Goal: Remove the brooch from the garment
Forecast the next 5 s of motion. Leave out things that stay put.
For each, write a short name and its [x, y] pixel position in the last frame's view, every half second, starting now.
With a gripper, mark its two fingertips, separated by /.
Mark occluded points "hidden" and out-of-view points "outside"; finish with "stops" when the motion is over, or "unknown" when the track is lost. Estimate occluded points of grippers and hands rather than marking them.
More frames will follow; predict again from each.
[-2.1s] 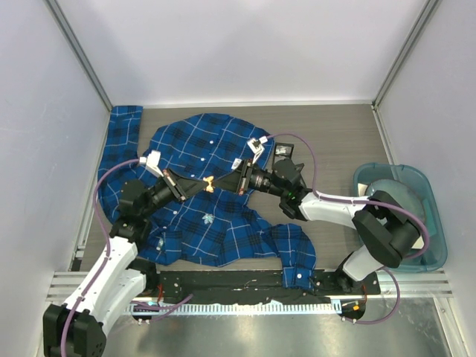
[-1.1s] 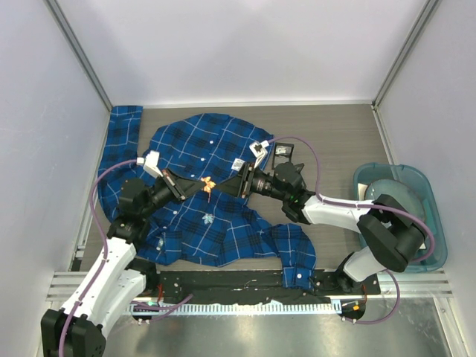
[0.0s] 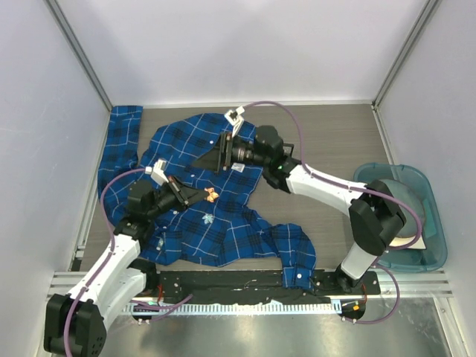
orange leaf brooch: [211, 195] [213, 193] [214, 188] stops
robot's left gripper: [207, 192]/[207, 192] [209, 190]/[209, 190] [210, 185]/[210, 185] stops
robot's right gripper: [193, 164]/[198, 161] [217, 190]/[223, 188] [220, 184]/[222, 184] [220, 188]/[222, 187] [218, 186]/[220, 185] [216, 185]/[217, 184] [216, 185]/[216, 184] [216, 185]/[216, 185] stops

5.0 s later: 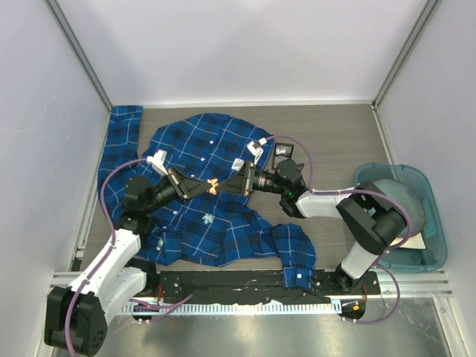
orange leaf brooch: [213, 186] [212, 186] [211, 186] [211, 186] [211, 186] [211, 186] [212, 185] [213, 183] [213, 183] [226, 173] [251, 154]
robot's left gripper: [211, 184]/[211, 184] [210, 184]/[210, 184] [209, 184]/[209, 184] [209, 183]/[209, 183] [209, 183]/[209, 183] [208, 183]/[208, 183] [207, 182]/[207, 182] [209, 181]/[209, 181] [210, 180]/[210, 180] [209, 182]/[211, 180] [189, 176]/[203, 168]
robot's right gripper: [216, 188]/[217, 188] [216, 187]/[218, 187] [216, 188]/[218, 188] [215, 188]/[217, 187] [215, 186]/[217, 186] [216, 186]/[218, 185] [221, 188]/[225, 186] [219, 187]/[222, 186] [218, 185]/[219, 185] [218, 184]/[218, 184] [258, 155]/[258, 155]

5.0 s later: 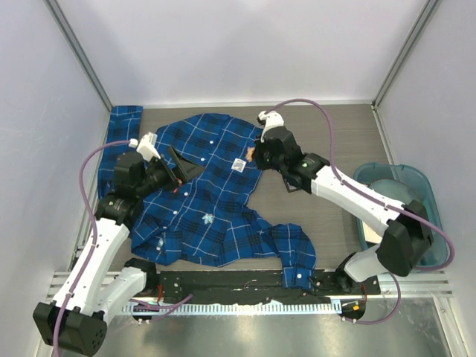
orange leaf brooch: [251, 154] hidden hidden hidden hidden hidden hidden [283, 163] stops
robot's left gripper: [189, 175]/[203, 167] [192, 188]/[206, 180] [193, 189]/[207, 181] [193, 189]/[207, 181] [194, 189]/[208, 181] [194, 189]/[208, 181] [194, 189]/[208, 181] [194, 192]/[204, 185] [193, 222]/[198, 216] [187, 228]/[191, 223] [186, 228]/[190, 222]
robot's right gripper: [255, 156]/[256, 156] [276, 158]/[276, 158] [284, 156]/[284, 156] [287, 158]/[287, 158] [288, 159]/[288, 159] [288, 161]/[289, 160] [282, 162]/[288, 158] [260, 166]/[269, 162] [209, 230]/[217, 221] [208, 227]/[215, 218] [205, 228]/[212, 217]

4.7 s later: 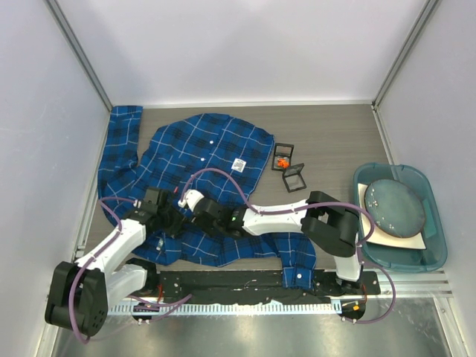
robot's left gripper: [186, 228]/[190, 222] [186, 229]/[190, 223] [183, 227]/[188, 221] [185, 219]/[191, 212] [194, 216]/[200, 210] [197, 215]/[201, 212] [200, 218]/[204, 215] [194, 212]/[200, 207] [195, 209]/[203, 204] [202, 205]/[213, 204] [206, 214]/[213, 213]
robot's right gripper: [205, 226]/[212, 216] [204, 226]/[211, 215] [203, 221]/[205, 218] [207, 213]/[207, 213] [212, 213]/[212, 213] [209, 214]/[211, 213] [211, 216]/[212, 216] [204, 209]/[207, 208] [217, 204]/[221, 203] [237, 202]/[243, 200] [243, 211]/[248, 209]

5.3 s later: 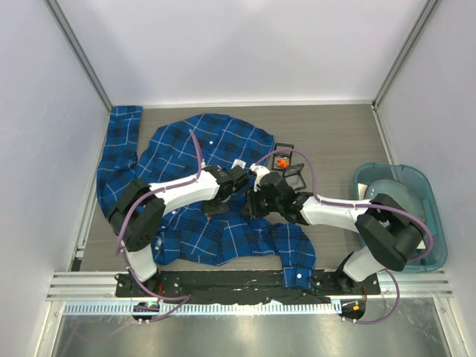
silver-blue leaf brooch: [209, 216] [207, 217] [208, 219] [211, 221] [212, 221] [219, 222] [219, 221] [217, 222] [216, 222] [219, 221] [225, 212]
robot's left gripper: [209, 214]/[211, 213] [207, 214]/[207, 214] [207, 217]/[207, 217] [210, 217]/[210, 217] [212, 216]/[212, 216] [217, 218]/[217, 218] [217, 213]/[217, 213] [214, 219]/[214, 219] [214, 218]/[214, 218] [199, 207]/[214, 192] [209, 205]/[218, 198]
robot's right gripper: [241, 213]/[246, 211] [232, 224]/[236, 222] [225, 227]/[229, 224] [220, 226]/[225, 223] [216, 226]/[222, 222] [223, 220]/[230, 215] [221, 224]/[229, 214] [217, 225]/[222, 218] [216, 222]/[216, 221] [223, 227]/[223, 226] [228, 203]/[228, 203]

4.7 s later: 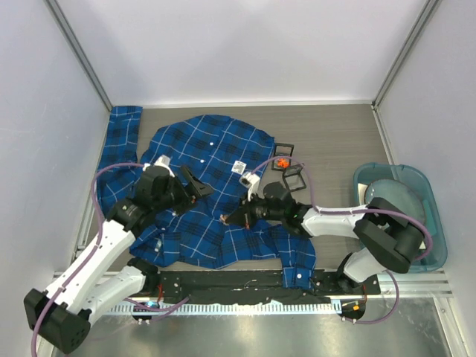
silver-blue leaf brooch: [224, 219] [225, 209] [226, 198] [226, 195] [225, 195] [226, 194] [227, 194] [228, 196] stops
robot's left gripper: [198, 202]/[212, 190] [214, 202]/[220, 196] [222, 195]/[223, 193] [223, 193]/[223, 193] [222, 195]/[222, 195] [223, 194]/[223, 194] [224, 195]/[224, 195] [225, 194]/[225, 194] [227, 196]/[227, 196] stops
robot's right gripper: [227, 220]/[227, 220] [230, 199]/[230, 199] [228, 196]/[228, 196] [228, 195]/[228, 195] [226, 196]/[227, 196] [225, 198]/[226, 198] [227, 201]/[229, 199] [229, 196]/[230, 196] [228, 197]/[228, 197] stops

